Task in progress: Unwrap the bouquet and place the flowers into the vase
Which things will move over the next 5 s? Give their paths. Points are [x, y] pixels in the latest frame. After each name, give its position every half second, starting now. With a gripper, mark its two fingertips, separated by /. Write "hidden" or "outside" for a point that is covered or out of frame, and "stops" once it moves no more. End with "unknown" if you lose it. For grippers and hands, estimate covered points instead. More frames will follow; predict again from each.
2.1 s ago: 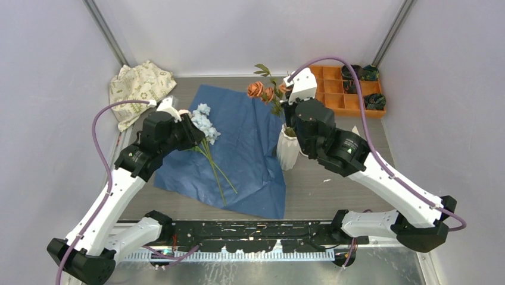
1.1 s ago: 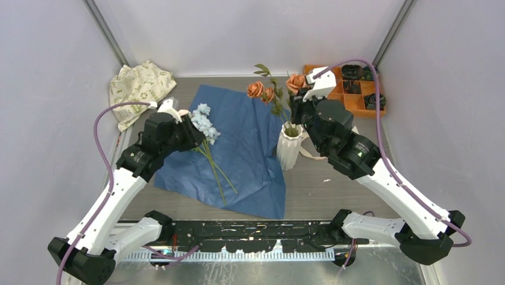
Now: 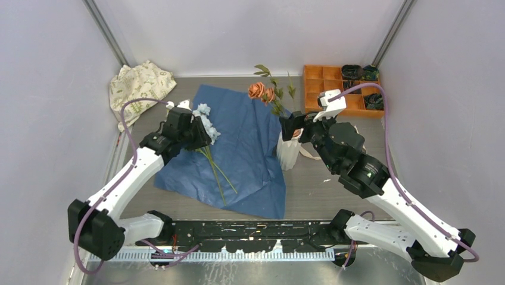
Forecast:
light blue flower stem: [208, 142] [208, 142] [208, 142] [209, 142] [210, 140] [211, 133] [202, 106] [194, 80] [241, 66] [311, 57] [331, 58]
pink flower stem: [197, 143] [197, 143] [197, 143] [197, 143] [198, 143] [197, 143] [189, 151] [180, 159] stops
robot's left gripper: [202, 142]/[210, 139] [205, 147]/[210, 145] [203, 139]/[212, 137] [195, 138]/[203, 135] [205, 137]/[209, 134] [210, 127]/[211, 127] [195, 85]/[197, 84] [194, 79]/[195, 79] [252, 74]/[254, 76] [301, 60]/[303, 63] [318, 63]/[320, 66]
robot's right gripper: [281, 117]/[308, 111] [280, 121]/[302, 115] [279, 122]/[304, 115] [278, 122]/[303, 115] [282, 122]/[308, 116] [283, 123]/[309, 118] [287, 124]/[312, 118] [289, 125]/[313, 121] [304, 125]/[329, 122] [325, 129]/[349, 127] [332, 131]/[358, 131]

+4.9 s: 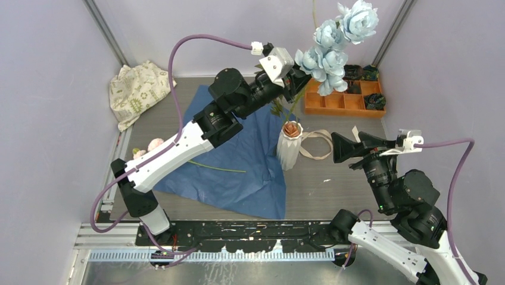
light blue flower stem: [331, 58] [331, 55] [321, 64] [310, 74] [298, 82] [296, 90] stops
robot's left gripper: [318, 63]/[320, 66] [319, 60]/[321, 63] [315, 71]/[317, 73] [297, 89]/[299, 91] [286, 98]/[292, 102] [280, 107]/[290, 113] [244, 115]/[254, 122] [125, 113]/[133, 108] [104, 129]/[113, 124] [105, 132]/[114, 127] [107, 132]/[115, 128]
robot's right gripper: [332, 131]/[357, 130] [335, 132]/[360, 131] [334, 132]/[359, 131] [327, 131]/[353, 130] [320, 131]/[345, 129] [317, 131]/[342, 129] [296, 121]/[323, 116] [186, 153]/[206, 135] [188, 181]/[200, 169] [191, 167]/[204, 158] [190, 168]/[199, 162]

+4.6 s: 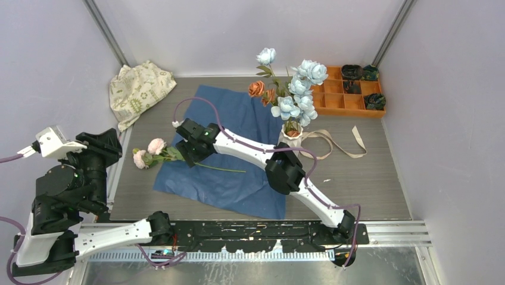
pink flower stem: [180, 159] [180, 159] [182, 155] [194, 153] [211, 157] [224, 163] [225, 161] [224, 159] [221, 145] [229, 119] [267, 75]
robot's left gripper: [106, 132]/[114, 127] [106, 133]/[114, 128] [107, 134]/[115, 129] [106, 134]/[114, 130] [107, 134]/[116, 130] [113, 133]/[122, 128] [113, 133]/[121, 129] [112, 133]/[121, 129] [113, 133]/[121, 128] [116, 132]/[125, 128] [126, 129]/[135, 125]
robot's right gripper: [190, 166]/[203, 157] [192, 168]/[199, 163] [197, 165]/[199, 164] [206, 166]/[206, 166] [226, 166]/[227, 165] [224, 174]/[236, 164] [225, 167]/[237, 159] [227, 163]/[229, 162] [224, 155]/[224, 155] [224, 127]/[224, 127] [275, 91]/[276, 91]

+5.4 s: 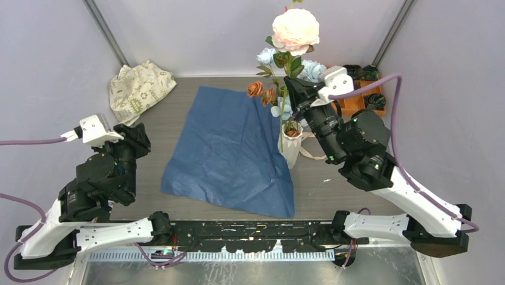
pink flower stem: [293, 63] [293, 59] [295, 62] [297, 76] [300, 92] [296, 103] [292, 108] stops
robot's left gripper: [133, 126]/[143, 122] [138, 123]/[148, 119] [141, 122]/[151, 118] [151, 119]/[162, 116] [155, 119]/[167, 116] [155, 120]/[167, 117] [156, 120]/[168, 117] [158, 120]/[170, 117] [159, 120]/[174, 117] [162, 120]/[177, 117] [154, 121]/[169, 117]
robot's right gripper: [287, 75]/[288, 75] [293, 67]/[294, 67] [288, 73]/[289, 73] [299, 90]/[300, 90] [291, 113]/[292, 113] [292, 124]/[292, 123] [288, 127]/[297, 126] [282, 129]/[309, 125] [295, 122]/[323, 122] [329, 114]/[357, 124] [354, 117]/[379, 133]

